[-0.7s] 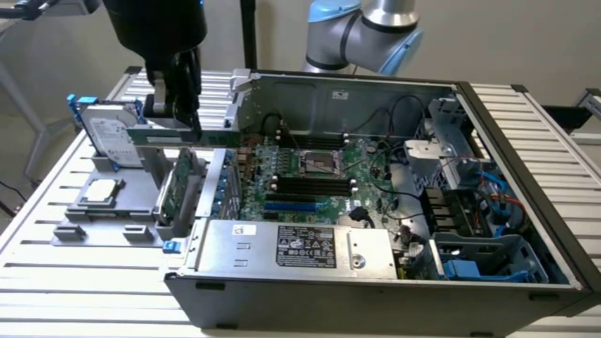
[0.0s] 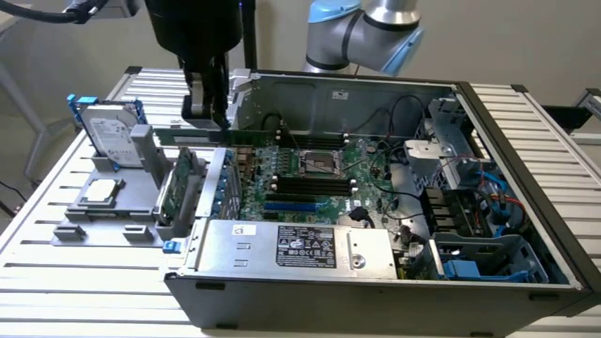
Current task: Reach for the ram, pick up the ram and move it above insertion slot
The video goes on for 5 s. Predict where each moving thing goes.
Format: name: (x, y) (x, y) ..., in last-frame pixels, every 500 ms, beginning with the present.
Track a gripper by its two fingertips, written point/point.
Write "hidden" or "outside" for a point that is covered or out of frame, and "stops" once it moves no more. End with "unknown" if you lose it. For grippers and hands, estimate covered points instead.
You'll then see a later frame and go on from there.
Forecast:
green RAM stick: (210, 137) (231, 138) (249, 137) (263, 134) (276, 130) (290, 127) (297, 122) (302, 118) (308, 113) (312, 110) (316, 109)
gripper: (231, 136)/(230, 138) (250, 137)/(250, 139) (268, 139)/(269, 141) (286, 139)/(287, 141) (300, 135)/(300, 137) (308, 128)/(308, 130) (312, 121)/(313, 122) (317, 116)/(317, 117) (321, 112)/(321, 114) (326, 110)/(326, 111) (330, 109)/(330, 110)

